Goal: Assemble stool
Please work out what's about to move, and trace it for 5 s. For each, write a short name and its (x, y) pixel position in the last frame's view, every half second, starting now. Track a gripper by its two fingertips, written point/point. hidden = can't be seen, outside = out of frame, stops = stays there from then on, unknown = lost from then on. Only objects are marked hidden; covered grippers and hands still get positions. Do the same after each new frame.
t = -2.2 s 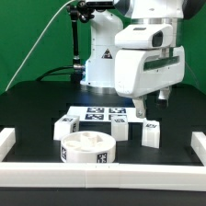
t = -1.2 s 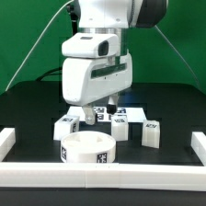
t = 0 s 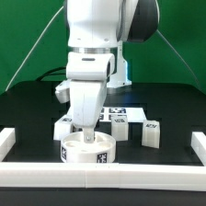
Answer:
round white stool seat: (88, 149) (88, 148) (88, 147) (98, 149) (132, 154) (158, 158) (174, 161) (175, 161) (171, 159) (169, 158) (169, 158)
gripper: (89, 141)/(93, 128) (87, 146)/(92, 133) (87, 143)/(89, 136) (91, 144)/(93, 137) (131, 150)/(131, 143) (160, 155)/(161, 148) (173, 155)/(174, 147) (172, 158)/(174, 144) (165, 138)/(168, 127) (150, 128)/(157, 118) (133, 128)/(157, 120)

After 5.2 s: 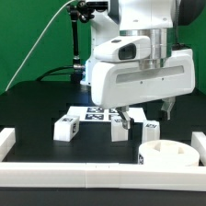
white stool leg: (151, 134) (151, 134) (151, 134) (151, 134) (151, 134) (151, 134) (151, 134) (151, 134) (152, 129) (159, 111) (164, 108)
gripper: (132, 127)/(160, 121) (131, 125)/(165, 122) (130, 123)/(165, 125) (130, 125)/(164, 126) (131, 127)/(164, 129) (134, 128)/(167, 129) (138, 134)/(171, 135) (134, 138)/(166, 139) (143, 138)/(159, 138) (151, 111)/(169, 110) (154, 113)/(172, 112)

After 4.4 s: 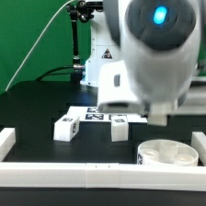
white stool leg: (158, 111) (162, 109) (171, 107) (179, 105) (185, 106) (189, 114) (193, 119) (193, 122) (190, 127) (189, 132) (190, 136)
gripper: (148, 118)/(165, 117) (152, 114)/(170, 113) (163, 98)/(184, 96) (169, 97)/(191, 94) (172, 100)/(195, 97) (177, 103)/(199, 101) (190, 105)/outside (198, 109)/outside (185, 110)/(202, 111) (186, 117)/(203, 117) (187, 122)/(203, 122)

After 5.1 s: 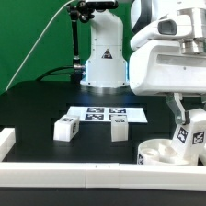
white stool leg: (190, 137) (192, 138) (192, 139) (193, 140) (193, 140) (193, 140) (193, 140) (193, 140) (193, 140) (191, 140) (187, 141)
gripper: (187, 123)/(204, 123) (188, 123)/(204, 123) (178, 112)/outside (182, 103)/outside (180, 104)/outside (184, 108)/outside (191, 111)/(204, 105) (200, 115)/(195, 108) outside/(187, 117) (200, 129)/(183, 120) (192, 127)/(183, 121)

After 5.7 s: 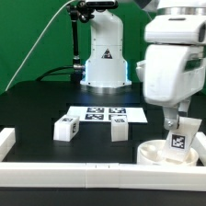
round white stool seat: (168, 158) (170, 158) (173, 158) (179, 158) stops
white stool leg: (181, 141) (182, 142) (183, 142) (187, 142) (187, 141) (188, 141) (189, 143) stops
gripper: (173, 127)/(179, 123) (169, 127)/(186, 125) (168, 127)/(189, 125) (177, 127)/(200, 126) (183, 126)/(201, 127) (190, 125)/(200, 127) (182, 118)/(204, 121) (180, 109)/outside (175, 111)/outside (177, 114)/outside (181, 118)/outside

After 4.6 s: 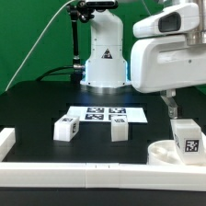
gripper: (180, 115)/outside (184, 119)/outside (196, 124)/(200, 113) (202, 129)/(189, 117) (195, 133)/(187, 125) (191, 132)/(189, 125) (184, 131)/(194, 126) (179, 131)/(197, 127) (179, 129)/(202, 129) (180, 128)/(201, 130) (187, 128)/(200, 132)

